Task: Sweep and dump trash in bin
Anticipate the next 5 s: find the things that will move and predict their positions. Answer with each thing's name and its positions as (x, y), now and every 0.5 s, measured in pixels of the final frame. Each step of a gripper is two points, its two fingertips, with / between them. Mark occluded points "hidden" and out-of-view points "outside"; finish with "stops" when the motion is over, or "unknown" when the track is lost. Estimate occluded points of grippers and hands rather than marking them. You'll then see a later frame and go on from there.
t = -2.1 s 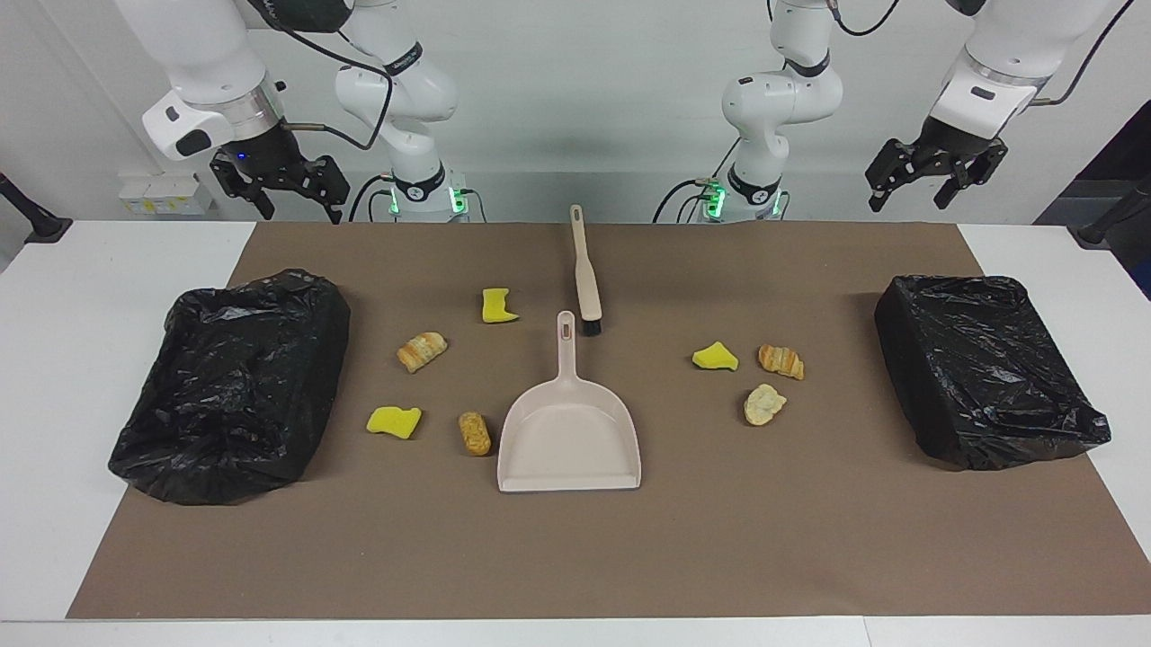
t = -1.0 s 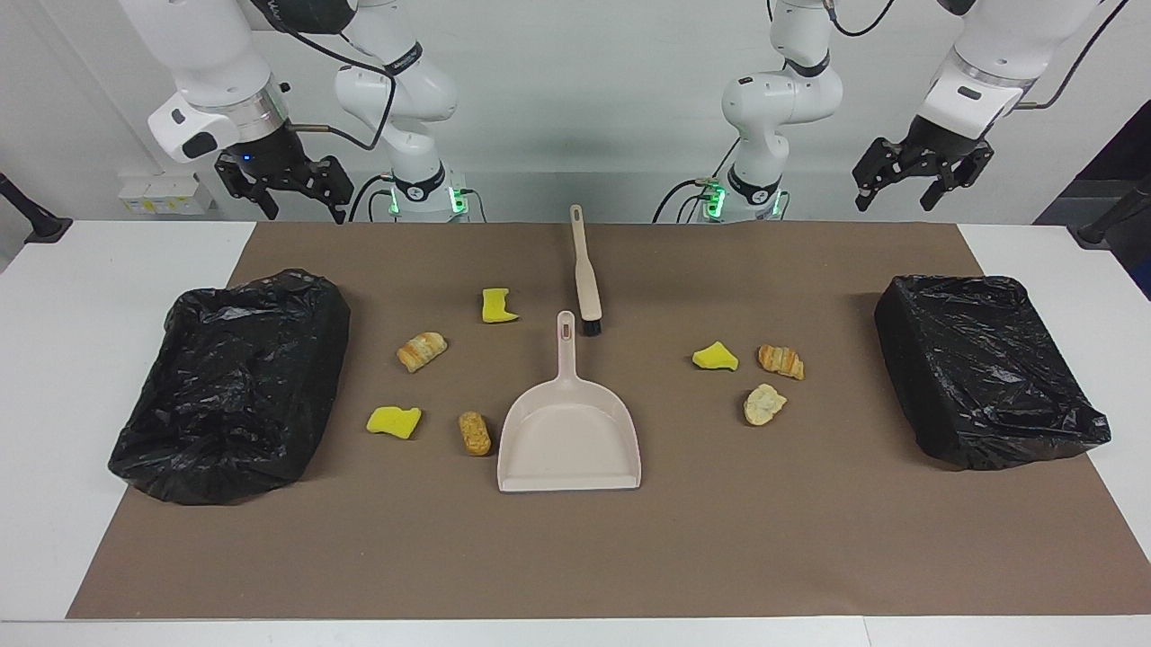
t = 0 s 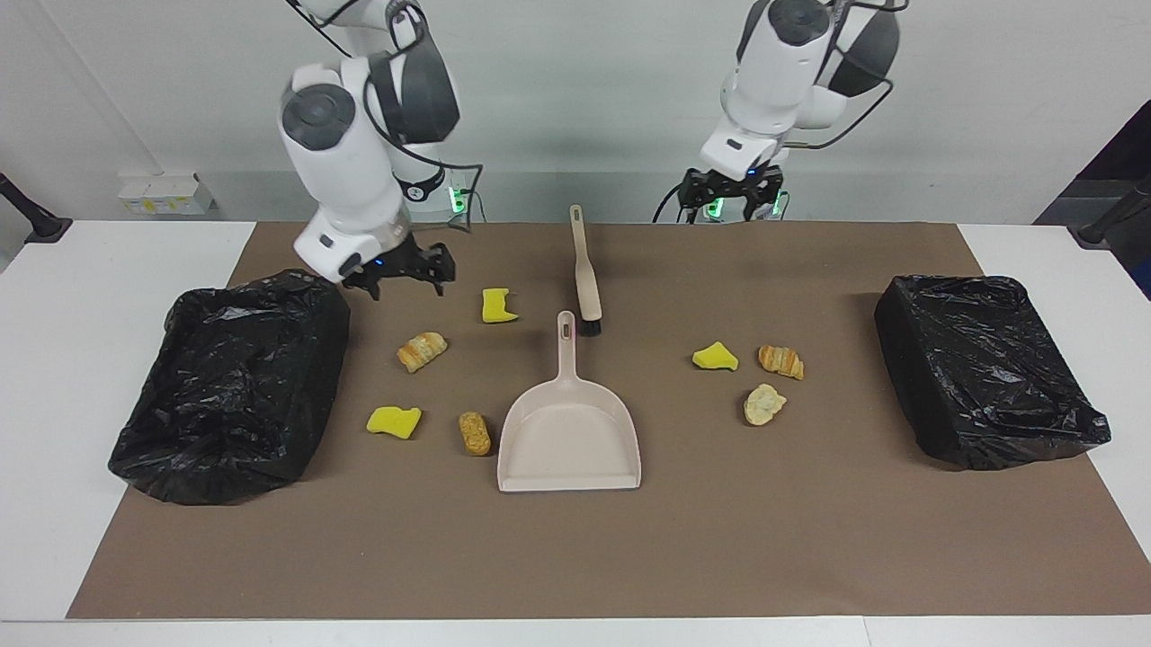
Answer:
beige dustpan: (568, 426) (568, 426) (568, 426) (568, 426) (567, 425) (566, 424) (557, 421) (543, 411) (571, 378) (585, 355) (590, 350)
beige hand brush: (586, 279) (586, 279) (586, 279) (586, 279) (588, 279) (594, 280) (621, 289) (695, 308) (779, 327) (806, 345) (805, 350)
robot's left gripper: (694, 221)/(745, 218) (594, 221)/(639, 220) (558, 236)/(599, 236) (560, 239)/(598, 239) (565, 243)/(592, 243) (573, 247)/(585, 247) (601, 255)/(613, 254) (674, 265)/(687, 264) (767, 282)/(780, 282) (784, 302)/(797, 301) (786, 315)/(798, 314)
robot's right gripper: (379, 295)/(438, 291) (473, 328)/(527, 326) (536, 353)/(587, 351) (549, 358)/(580, 357) (557, 357)/(573, 357) (557, 356)/(574, 356) (550, 353)/(567, 352) (507, 340)/(525, 336) (506, 326)/(518, 315) (508, 329)/(515, 315) (523, 336)/(527, 322)

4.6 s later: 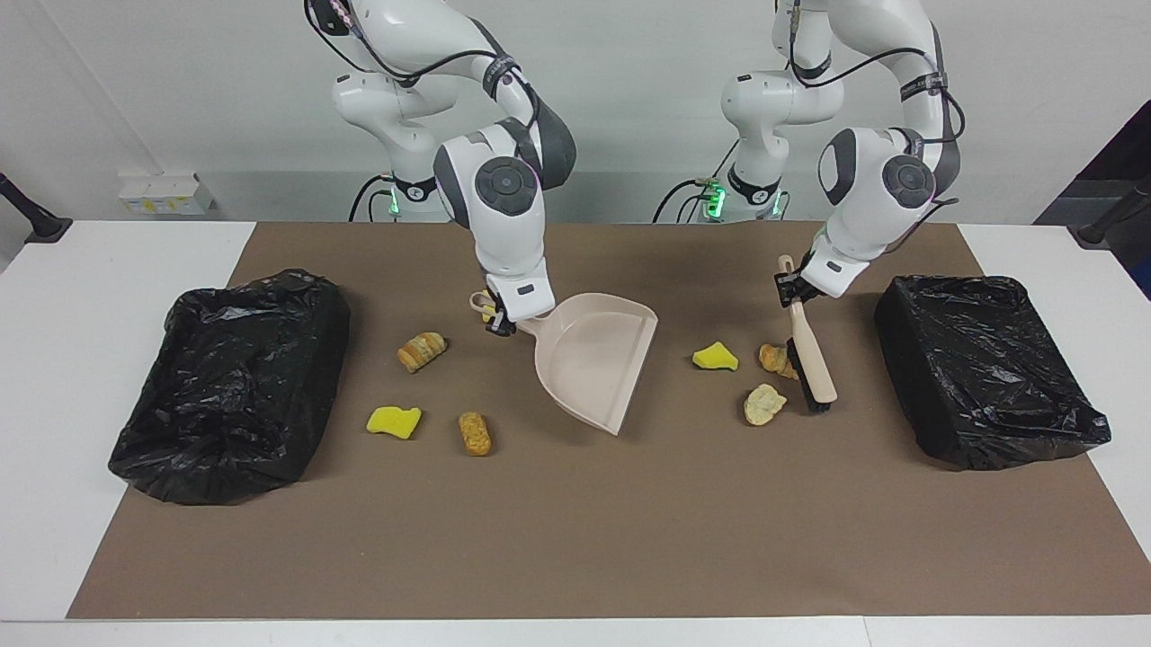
beige hand brush: (808, 347) (804, 350) (784, 346) (756, 335) (781, 337) (794, 348) (745, 341) (680, 319) (675, 307) (751, 361) (739, 381)
yellow wedge sponge piece: (716, 358) (716, 358) (716, 358) (710, 359) (698, 363) (698, 363) (683, 366) (639, 373) (608, 377) stops
striped croissant piece: (780, 361) (777, 361) (763, 358) (738, 355) (728, 359) (728, 359) (704, 356) (641, 349) (599, 345) stops
pale bread chunk: (764, 404) (764, 404) (759, 404) (751, 404) (754, 404) (754, 404) (738, 404) (724, 403) (715, 401) (717, 402) (708, 398)
robot's left gripper: (785, 305)/(798, 303) (784, 317)/(796, 315) (758, 310)/(770, 310) (737, 297)/(749, 298) (755, 295)/(767, 296) (777, 313)/(790, 313) (736, 301)/(748, 301) (656, 275)/(667, 277) (660, 260)/(672, 262) (744, 313)/(757, 315) (744, 341)/(757, 343)
robot's right gripper: (510, 331)/(518, 317) (524, 336)/(527, 322) (530, 341)/(532, 327) stops

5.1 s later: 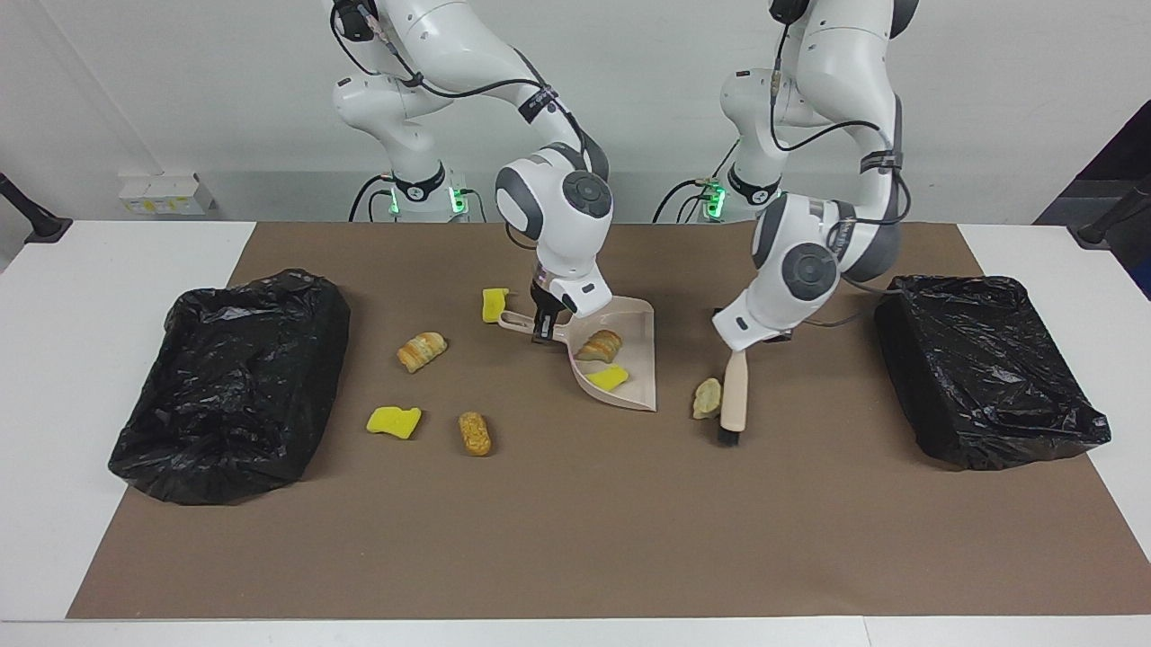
beige dustpan: (604, 347) (604, 347) (604, 348) (591, 350) (534, 350) (428, 351) (306, 344) (183, 334) (136, 328) (124, 302) (204, 315)
beige hand brush: (736, 383) (674, 344) (640, 314) (677, 304) (660, 285) (614, 278) (615, 281) (615, 285) stops
yellow wedge sponge piece: (608, 377) (608, 377) (608, 378) (594, 381) (535, 383) (430, 387) (305, 381) (189, 372) (166, 376) (186, 385) (193, 383)
striped croissant piece: (599, 345) (594, 346) (589, 347) (575, 348) (517, 349) (412, 352) (291, 346) (176, 335) (200, 344) (243, 324) (248, 322)
pale bread chunk: (707, 397) (651, 363) (609, 337) (599, 340) (542, 337) (439, 337) (321, 333) (216, 328) (236, 354) stops
robot's left gripper: (735, 337)/(748, 340) (682, 295)/(694, 299) (635, 265)/(647, 268) (670, 260)/(683, 260) (633, 245)/(646, 244) (595, 246)/(607, 245) (596, 244)/(608, 243) (596, 250)/(607, 249) (596, 257)/(608, 256) (604, 276)/(643, 272) (682, 305)/(724, 297)
robot's right gripper: (537, 342)/(539, 329) (537, 342)/(539, 329) (537, 342)/(539, 329) (527, 345)/(530, 331) (460, 339)/(463, 325) (343, 351)/(347, 335) (217, 342)/(223, 325) (66, 322)/(73, 305) (15, 295)/(23, 277) (7, 255)/(16, 238) (92, 282)/(100, 267)

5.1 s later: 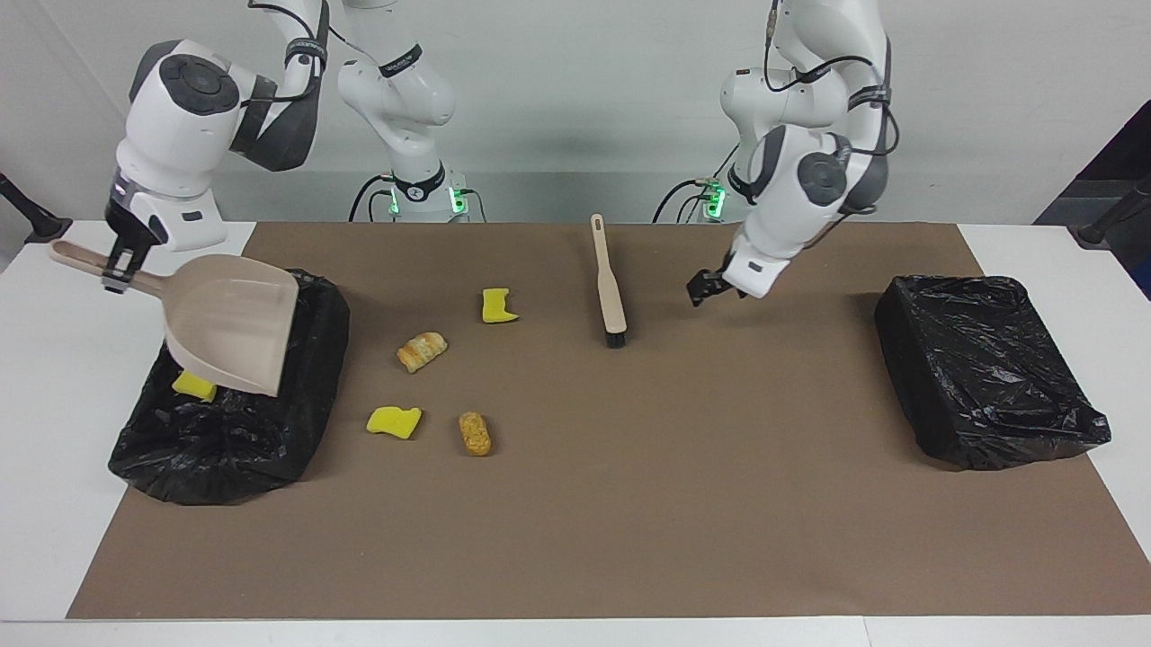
beige dustpan: (219, 318) (357, 351) (444, 384) (490, 401) (545, 399) (597, 415) stops
beige hand brush: (610, 291) (610, 291) (610, 291) (610, 291) (610, 291) (610, 291) (610, 291) (610, 291) (610, 291) (608, 290) (587, 273)
robot's left gripper: (698, 304)/(740, 295) (794, 291)/(839, 286) (845, 255)/(898, 250) (868, 211)/(926, 207) (880, 214)/(939, 210) stops
robot's right gripper: (114, 289)/(122, 274) (259, 330)/(268, 315) (368, 343)/(381, 331) (443, 334)/(460, 328) (531, 325)/(548, 324) (592, 345)/(608, 346) (580, 345)/(624, 346) (594, 289)/(640, 285) (583, 251)/(621, 249) (596, 251)/(610, 250) (588, 231)/(600, 233)

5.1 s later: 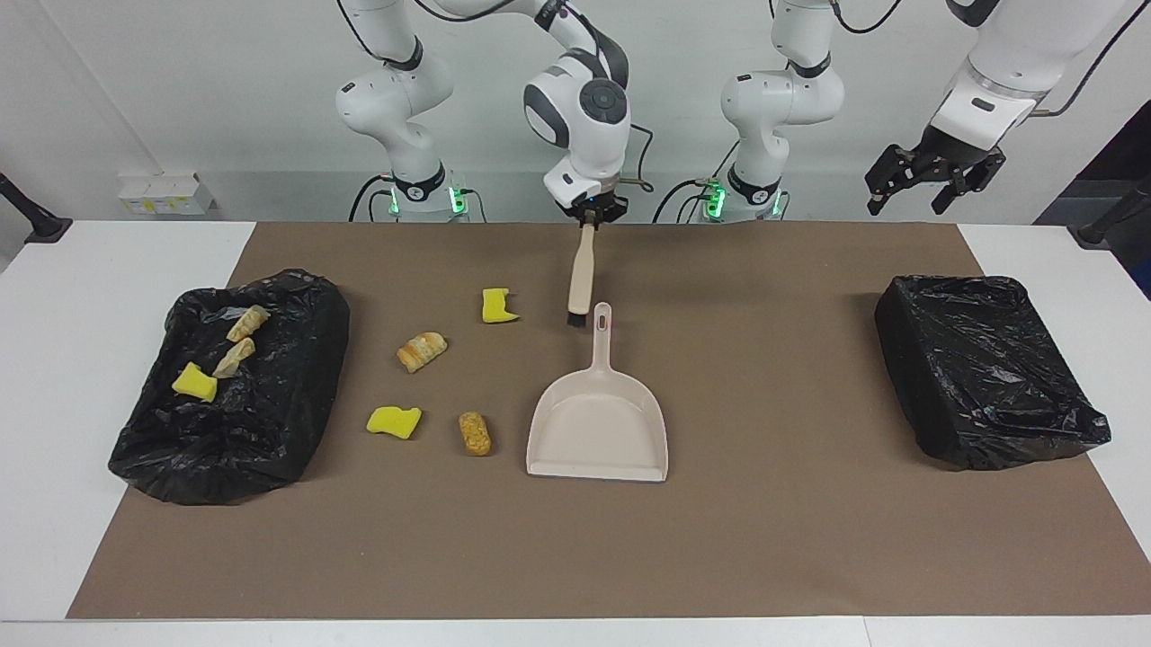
beige hand brush: (583, 270) (494, 285) (403, 340) (364, 382) (380, 392) (413, 385) (426, 370) (432, 383) (432, 391) (429, 388) (422, 368)
yellow notched sponge piece: (394, 421) (394, 421) (394, 421) (395, 420) (414, 415) (448, 399) (469, 380) (477, 375) stops
golden brown bread roll: (475, 433) (475, 433) (475, 433) (475, 433) (475, 433) (475, 433) (477, 432) (478, 431) (471, 427) (458, 420) (447, 403)
robot's left gripper: (876, 210)/(936, 209) (875, 210)/(934, 208) (883, 210)/(942, 207) (884, 207)/(943, 205) (883, 204)/(942, 201) (886, 203)/(946, 201) (886, 203)/(945, 201) (834, 206)/(896, 207) (701, 287)/(758, 290) (607, 340)/(656, 343) (590, 334)/(638, 339)
robot's right gripper: (581, 224)/(593, 225) (506, 231)/(518, 235) (414, 288)/(428, 292) (372, 331)/(386, 334) (379, 340)/(393, 341) (394, 338)/(408, 336) (393, 329)/(405, 322) (378, 341)/(391, 333) (401, 399)/(412, 389) (384, 415)/(390, 402) (359, 352)/(366, 340)

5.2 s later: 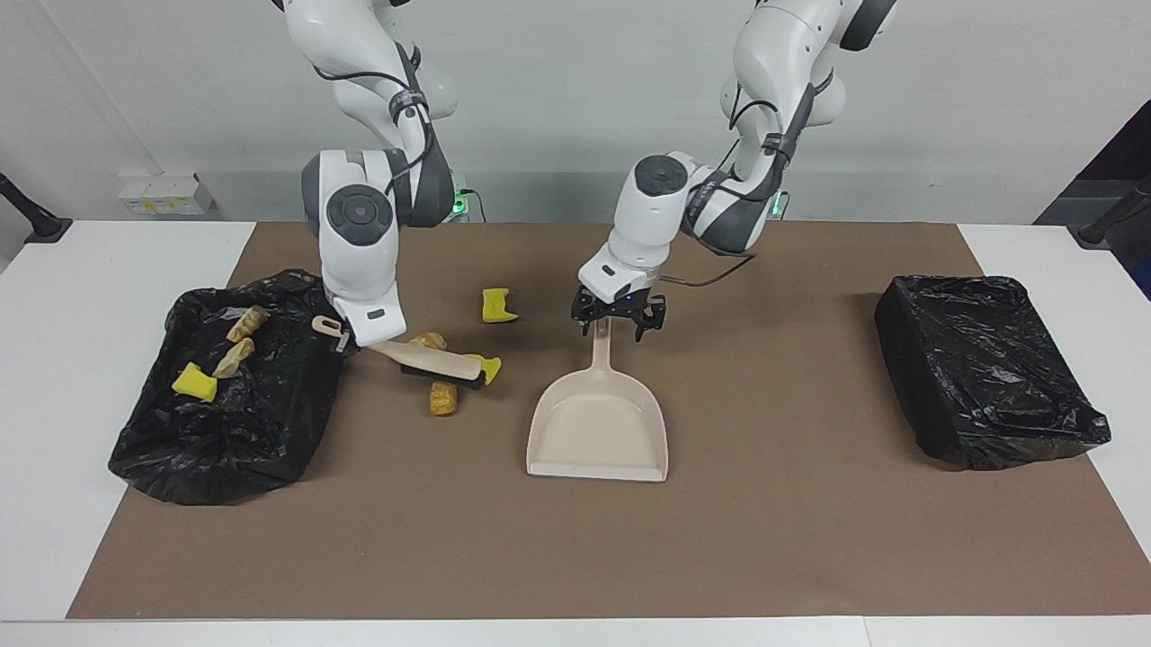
beige dustpan: (597, 419) (597, 419) (602, 419) (621, 403) (620, 368) (607, 339) stops
beige hand brush: (419, 358) (419, 389) (414, 393) (423, 372) (411, 363) (392, 353) (399, 332) (439, 330) (521, 327) (569, 316) (508, 291)
yellow notched sponge piece: (478, 370) (477, 368) (480, 365) (489, 358) (491, 356) (491, 356) (491, 356) (508, 360) (572, 371) (617, 374) (617, 375)
golden brown bread roll: (444, 395) (446, 388) (446, 380) (454, 361) (457, 356) (457, 356) (457, 356) (477, 356) (555, 356) (613, 351) (612, 353)
striped bread roll: (421, 350) (421, 350) (421, 350) (424, 346) (425, 345) (425, 347) (431, 347) (463, 346) (545, 339) (608, 329) (606, 332)
robot's left gripper: (587, 334)/(635, 339) (587, 348)/(624, 351) (604, 350)/(620, 351) (659, 337)/(675, 343) (671, 303)/(682, 315) (666, 297)/(674, 309) (662, 299)/(669, 310) stops
robot's right gripper: (355, 348)/(362, 335) (357, 382)/(364, 370) (355, 387)/(362, 376) (373, 347)/(381, 337) (359, 330)/(372, 322) (381, 298)/(396, 298) (404, 287)/(416, 289) (444, 286)/(457, 286) (522, 285)/(534, 284) (562, 272)/(574, 269) (507, 241)/(520, 242)

